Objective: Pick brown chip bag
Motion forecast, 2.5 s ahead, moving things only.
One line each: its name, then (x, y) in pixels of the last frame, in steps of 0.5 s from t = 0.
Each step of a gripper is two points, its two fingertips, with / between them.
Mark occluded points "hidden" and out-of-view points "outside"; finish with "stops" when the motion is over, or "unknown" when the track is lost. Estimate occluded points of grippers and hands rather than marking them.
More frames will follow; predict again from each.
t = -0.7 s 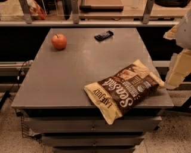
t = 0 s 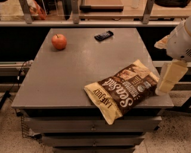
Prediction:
brown chip bag: (123, 90) (123, 90) (124, 89) (124, 88) (126, 83) (130, 60)
robot gripper: (155, 45)/(159, 93) (147, 55)/(150, 94) (139, 64)/(142, 95) (133, 71)/(136, 91) (134, 71)/(135, 76) (136, 46)/(137, 51)

